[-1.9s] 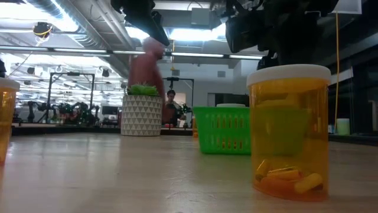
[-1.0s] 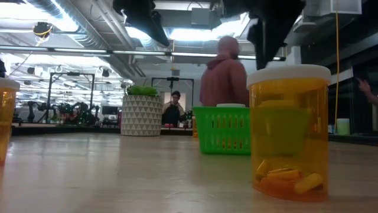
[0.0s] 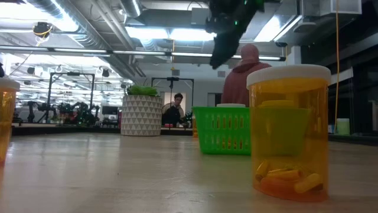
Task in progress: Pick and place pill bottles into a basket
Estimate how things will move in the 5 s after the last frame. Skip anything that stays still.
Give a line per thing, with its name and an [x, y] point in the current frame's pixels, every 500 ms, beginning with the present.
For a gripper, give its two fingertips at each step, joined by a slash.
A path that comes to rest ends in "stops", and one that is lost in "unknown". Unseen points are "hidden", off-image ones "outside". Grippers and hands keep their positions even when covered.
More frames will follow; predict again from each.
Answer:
robot's left gripper: outside [140, 2]/outside [138, 6]/outside [135, 10]/[138, 3] [135, 9]/[137, 2] stops
robot's right gripper: [212, 68]/[215, 71] [208, 94]/[209, 96] [203, 105]/[205, 108] [197, 106]/[199, 109] [197, 115]/[200, 117] [198, 120]/[201, 121] [198, 120]/[201, 121] [198, 120]/[200, 121] [198, 120]/[201, 121] [198, 120]/[200, 121] [198, 128]/[201, 130]

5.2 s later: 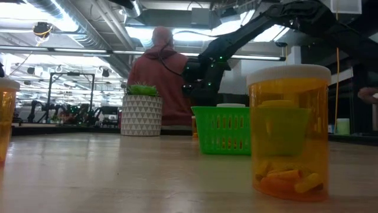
amber pill bottle with white cap: [199, 128] [198, 128] [199, 128] [199, 128] [199, 117] [199, 98] [199, 80] [198, 50] [207, 34] [219, 50] [232, 66]
robot's left gripper: [134, 8]/outside [134, 8]/outside [135, 8]/outside [134, 8]/outside [134, 8]/outside [135, 8]/outside [131, 12]/[131, 5] [131, 9]/[129, 2] [131, 3]/outside outside outside
robot's right gripper: [197, 128]/[200, 130] [193, 119]/[196, 120] [197, 125]/[200, 126] [197, 124]/[199, 125] [201, 124]/[203, 125] [200, 109]/[202, 111] [199, 81]/[199, 87] [197, 35]/[196, 47] [200, 16]/[198, 32] [216, 34]/[210, 50] [214, 38]/[213, 52]

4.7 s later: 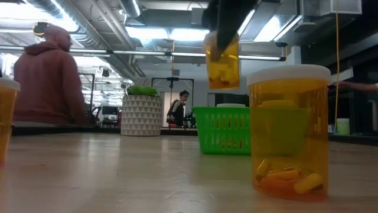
amber pill bottle with white cap: [223, 60] [238, 70] [239, 71] [242, 72] [243, 81] [243, 88] [249, 101] [248, 118] [246, 125] stops
robot's left gripper: outside outside outside outside outside outside outside outside outside outside [97, 14]/[64, 1]
robot's right gripper: [221, 51]/[215, 62] [234, 59]/[233, 70] [237, 60]/[234, 70] [239, 61]/[235, 72] [241, 79]/[238, 89] [240, 81]/[237, 90] [248, 95]/[244, 104] [247, 94]/[243, 104] [235, 76]/[232, 91] [208, 36]/[207, 42] outside

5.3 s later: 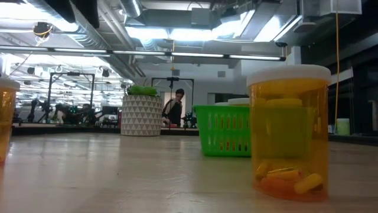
amber pill bottle with white cap: [1, 122] [1, 122] [1, 122] [1, 122] [1, 122] [1, 122] [3, 122] [9, 122] [33, 114] [100, 86] [152, 64]
robot's left gripper: [97, 29]/[73, 23] [69, 52]/[43, 45] [31, 62]/outside [29, 78]/outside [8, 106]/outside [12, 117]/outside [5, 116]/outside [5, 115]/outside [37, 115]/[4, 111] [110, 80]/[100, 73] [160, 60]/[158, 49]
robot's right gripper: outside/[255, 4] outside/[268, 1] outside/[267, 0] outside/[265, 3] outside/[264, 5] outside/[264, 3] outside/[263, 3] outside/[263, 3] outside/[263, 3] outside/[264, 3] outside/[266, 9]

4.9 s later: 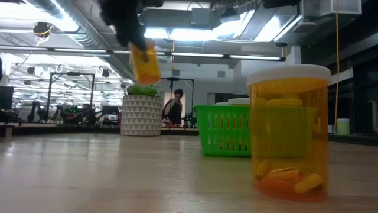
amber pill bottle with white cap: [145, 62] [170, 68] [196, 73] [200, 77] [193, 83] [200, 82] [204, 84] [205, 86] [204, 92] [203, 95] [200, 102]
robot's left gripper: [147, 62]/[144, 51] [185, 68]/[184, 58] [201, 75]/[199, 62] [201, 77]/[199, 65] [196, 83]/[193, 73] [202, 83]/[200, 71] [205, 85]/[203, 74] [206, 86]/[204, 76] [208, 90]/[206, 79] [204, 94]/[202, 84] [203, 100]/[199, 89]
robot's right gripper: outside/[266, 8] [273, 8]/[267, 17] stops

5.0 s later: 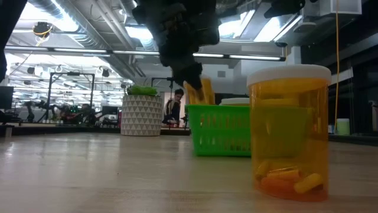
amber pill bottle with white cap: [200, 102] [201, 109] [201, 112] [202, 116] [204, 122] [206, 126] stops
robot's left gripper: [203, 100]/[199, 89] [204, 107]/[200, 97] [203, 109]/[200, 100] [202, 111]/[199, 101] [210, 52]/[207, 39] outside outside [72, 25]/outside outside outside outside
robot's right gripper: [273, 8]/[267, 17] [273, 7]/[267, 17] [273, 7]/[267, 17] [274, 6]/[267, 17] [275, 3]/[267, 16] outside/[257, 8] outside/[233, 15] outside/[196, 19] outside/[285, 47] [314, 72]/[285, 110] [266, 78]/[252, 111]

